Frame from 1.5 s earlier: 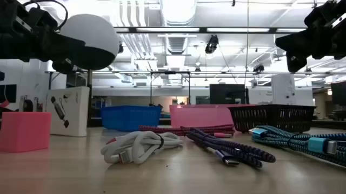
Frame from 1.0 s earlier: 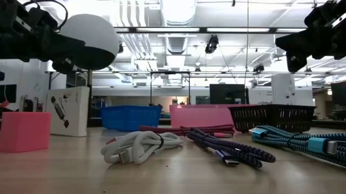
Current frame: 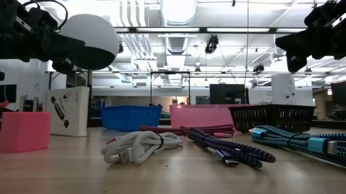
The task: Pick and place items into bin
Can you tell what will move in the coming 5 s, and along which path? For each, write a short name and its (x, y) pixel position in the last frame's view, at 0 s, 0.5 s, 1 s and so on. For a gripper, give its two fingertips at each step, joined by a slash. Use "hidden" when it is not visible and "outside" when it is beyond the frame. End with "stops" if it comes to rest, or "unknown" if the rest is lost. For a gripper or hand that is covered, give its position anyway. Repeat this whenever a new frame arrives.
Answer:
robot's left gripper: (83, 51)/(83, 51) (83, 51)/(83, 51) (83, 51)/(83, 51) (83, 51)/(83, 51) (85, 39)/(85, 39) outside outside outside outside (122, 4)/outside (91, 52)/(78, 40)
robot's right gripper: (275, 42)/(275, 42) (275, 42)/(275, 42) (275, 42)/(275, 42) (275, 37)/(275, 37) (275, 25)/(275, 25) (269, 32)/(269, 32) (268, 37)/(268, 37) (268, 37)/(268, 37) (268, 39)/(268, 39) (267, 44)/(267, 44) (267, 46)/(267, 46)

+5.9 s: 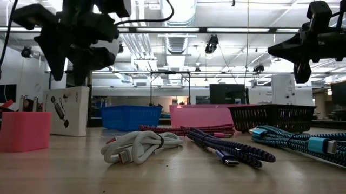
white adapter box: (67, 111) (67, 111) (67, 111) (68, 111) (71, 111) (109, 74) (132, 57) (139, 77) (139, 84) (136, 88) (133, 97)
robot's left gripper: (77, 86)/(60, 81) (69, 98)/(52, 94) (71, 104)/(54, 101) (72, 104)/(63, 102) (69, 102)/(67, 102) (110, 67)/(108, 67) (132, 51)/(130, 51) (138, 74)/(136, 74) (136, 77)/(135, 78) (136, 79)/(135, 79) (132, 89)/(131, 90)
robot's right gripper: (267, 52)/(267, 52) (267, 52)/(267, 52) (267, 52)/(267, 52) (267, 52)/(267, 52) (267, 52)/(267, 52) (267, 52)/(267, 52) (267, 52)/(267, 52) (267, 53)/(267, 53) (266, 54)/(266, 54) (265, 58)/(265, 58) (265, 59)/(265, 59)

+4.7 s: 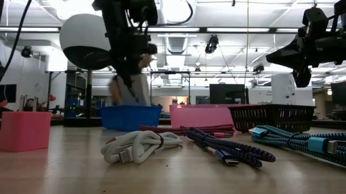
white adapter box: (134, 91) (132, 100) (138, 104) hidden hidden hidden hidden hidden hidden hidden hidden
robot's left gripper: (131, 85)/(129, 86) (131, 92)/(130, 93) (139, 91)/(134, 93) (140, 85)/(131, 90) (127, 65)/(117, 66) (42, 33)/(20, 18) outside outside outside outside outside

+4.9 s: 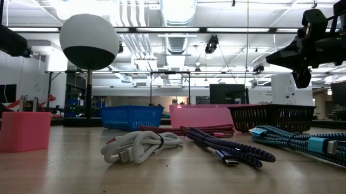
white adapter box: hidden hidden hidden hidden hidden (81, 65) (100, 68) (132, 72) (138, 89) (138, 97) (138, 101)
pink wall charger: (25, 130) (25, 130) (25, 130) (25, 130) (34, 129) (43, 129) (47, 129) stops
robot's left gripper: outside outside outside outside outside (59, 57)/(56, 57) (99, 60)/(98, 60) (128, 67)/(127, 68) (131, 81)/(130, 82) (131, 88)/(130, 89) (132, 91)/(131, 91)
robot's right gripper: (265, 60)/(265, 60) (265, 60)/(265, 60) (265, 60)/(265, 60) (265, 60)/(265, 60) (265, 60)/(265, 60) (265, 61)/(265, 61) (265, 61)/(265, 61) (265, 61)/(265, 61) (264, 65)/(264, 65) (264, 71)/(264, 71) (264, 71)/(264, 71)

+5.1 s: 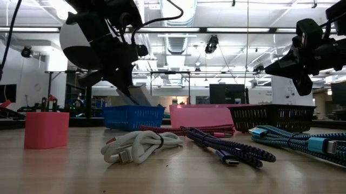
robot's left gripper: (130, 92)/(129, 93) (131, 93)/(130, 94) (133, 95)/(129, 98) (130, 94)/(120, 102) (131, 83)/(123, 91) (153, 65)/(153, 59) (156, 59)/(156, 51) (155, 61)/(155, 53) (155, 62)/(155, 55) (153, 65)/(153, 58) (153, 65)/(153, 58)
robot's right gripper: (264, 71)/(264, 71) (264, 71)/(264, 71) (264, 71)/(264, 71) (264, 71)/(264, 71) (264, 71)/(264, 71) (261, 44)/(261, 47) (269, 18)/(264, 32) outside outside/(314, 19) outside outside

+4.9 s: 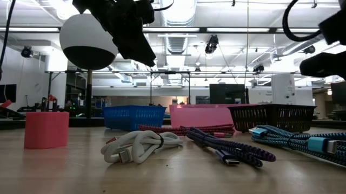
small white charger block: hidden hidden hidden hidden (276, 59) (262, 87) hidden hidden hidden hidden hidden
robot's left gripper: (153, 65)/(153, 58) (153, 65)/(153, 58) (152, 66)/(152, 60) (151, 67)/(151, 61) (151, 67)/(152, 61) (151, 67)/(152, 61) (151, 67)/(152, 61) (151, 67)/(152, 61) (151, 67)/(151, 61) (137, 42)/(136, 21) (104, 50)/(116, 27)
robot's right gripper: outside outside outside outside/(338, 71) (280, 57)/(276, 62) (262, 86)/(264, 88) (277, 107)/(279, 108) (277, 110)/(281, 110) (258, 90)/(263, 93) (251, 51)/(251, 54) (255, 68)/(256, 69)

